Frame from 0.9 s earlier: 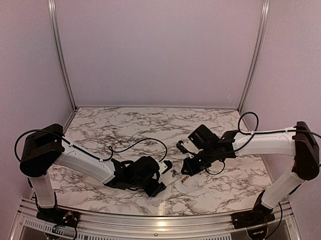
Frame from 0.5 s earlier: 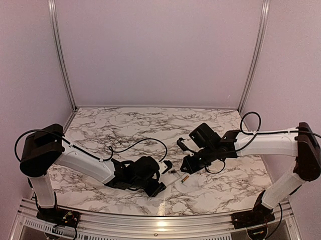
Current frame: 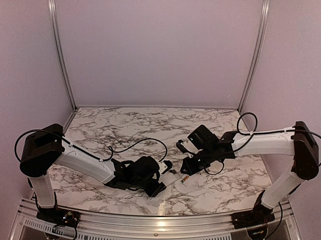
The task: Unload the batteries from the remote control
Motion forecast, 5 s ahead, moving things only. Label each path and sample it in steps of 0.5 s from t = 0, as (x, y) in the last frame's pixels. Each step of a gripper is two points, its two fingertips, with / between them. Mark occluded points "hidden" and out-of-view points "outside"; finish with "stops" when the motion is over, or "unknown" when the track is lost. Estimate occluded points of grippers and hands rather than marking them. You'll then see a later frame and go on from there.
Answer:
white remote control: (169, 179) (169, 179) (169, 179) (170, 179) (170, 180) (169, 180) (159, 165) (136, 155) (126, 155) stops
orange battery: (185, 179) (185, 179) (185, 179) (185, 179) (186, 180) (190, 183) stops
black battery: (173, 172) (172, 171) (172, 171) (171, 171) (170, 170) hidden (164, 161) stops
thin white screwdriver: (186, 171) (185, 170) (185, 170) (185, 170) (186, 167) (188, 160) (190, 155) (194, 152) (196, 151) (195, 151) (192, 147)
robot's left gripper: (157, 179)/(165, 188) (157, 180)/(165, 189) (158, 180)/(165, 189) (158, 180)/(166, 189) (159, 180)/(167, 189) (159, 182)/(167, 191) (149, 168)/(159, 175) (125, 157)/(136, 160) (118, 160)/(129, 160) (114, 159)/(132, 159) (106, 154)/(124, 154)
robot's right gripper: (181, 172)/(183, 171) (180, 170)/(182, 170) (180, 170)/(182, 170) (181, 171)/(182, 170) (182, 170)/(183, 169) (183, 161)/(185, 160) (187, 154)/(189, 154) (191, 152)/(192, 151) (193, 150)/(195, 150) (193, 151)/(195, 150) (192, 142)/(194, 142)

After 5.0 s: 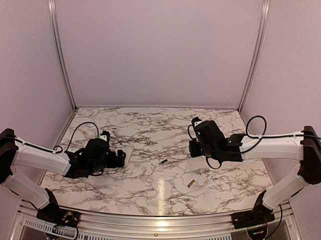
robot's left gripper: (106, 155)/(125, 154) (98, 149)/(116, 147) (98, 148)/(116, 146) (99, 148)/(117, 146) (99, 149)/(116, 147) (97, 147)/(114, 145) (82, 135)/(102, 133) (58, 128)/(78, 126) (58, 130)/(76, 127) (59, 127)/(76, 124) (60, 129)/(78, 127)
robot's right gripper: (192, 143)/(194, 143) (189, 136)/(191, 135) (189, 138)/(191, 138) (186, 140)/(190, 140) (186, 142)/(190, 142) (186, 123)/(203, 123) (203, 118)/(222, 118) (227, 119)/(245, 123) (233, 127)/(251, 129) (235, 129)/(252, 130) (234, 134)/(251, 134)

